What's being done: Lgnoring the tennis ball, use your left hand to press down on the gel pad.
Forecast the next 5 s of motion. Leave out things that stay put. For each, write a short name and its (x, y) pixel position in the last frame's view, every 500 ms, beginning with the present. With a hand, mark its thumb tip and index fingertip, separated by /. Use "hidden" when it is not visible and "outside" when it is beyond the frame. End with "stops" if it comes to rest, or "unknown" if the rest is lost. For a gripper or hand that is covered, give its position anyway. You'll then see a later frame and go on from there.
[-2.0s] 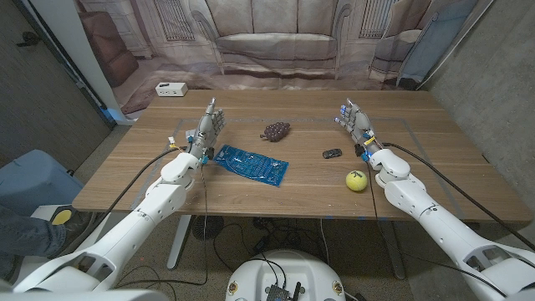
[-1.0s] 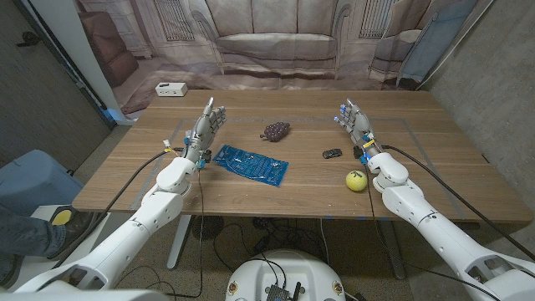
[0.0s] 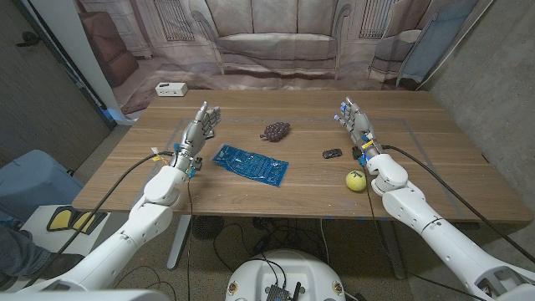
left robot hand: (206, 102)/(218, 108) (205, 106)/(217, 109) (209, 110)/(218, 110) (218, 112)/(222, 110) (226, 117)/(227, 110) (235, 124)/(232, 115) (244, 132)/(239, 121) (253, 140)/(247, 126) (264, 146)/(257, 131) (269, 149)/(262, 140) (273, 155)/(265, 145)

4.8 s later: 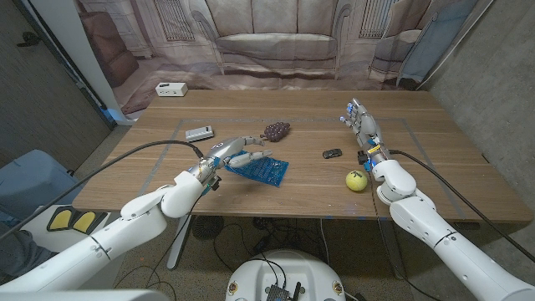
left robot hand: (272, 152)/(263, 143) (275, 159)/(267, 148) (277, 165)/(267, 155) (277, 171)/(267, 160) (277, 174)/(266, 162) (277, 177)/(266, 165) (277, 179)/(267, 166) (278, 180)/(267, 166) (278, 179)/(268, 165) stops

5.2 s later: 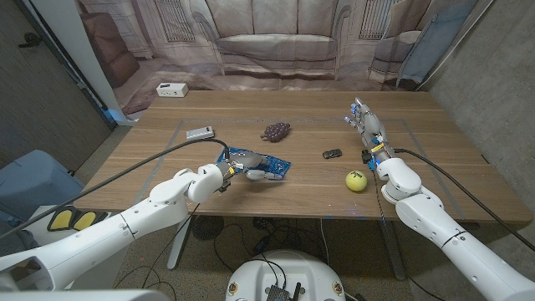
left robot hand: (282, 177)/(269, 163) (280, 178)/(268, 164) (278, 178)/(267, 164) (280, 177)/(267, 164) (281, 177)/(267, 165) (279, 176)/(267, 164) (278, 172)/(267, 159) (278, 168)/(266, 155) (276, 162)/(264, 149) (274, 157)/(262, 144) (270, 150)/(259, 136)

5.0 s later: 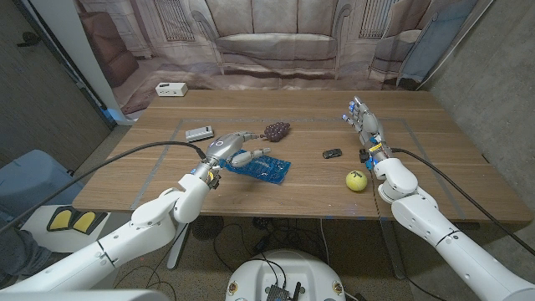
left robot hand: (270, 150)/(259, 136) (265, 140)/(252, 127) (257, 130)/(243, 118) (245, 119)/(236, 110) (236, 111)/(229, 106) (224, 103)/(222, 104) (212, 99)/(218, 104) (204, 99)/(215, 106) (198, 99)/(212, 108) stops

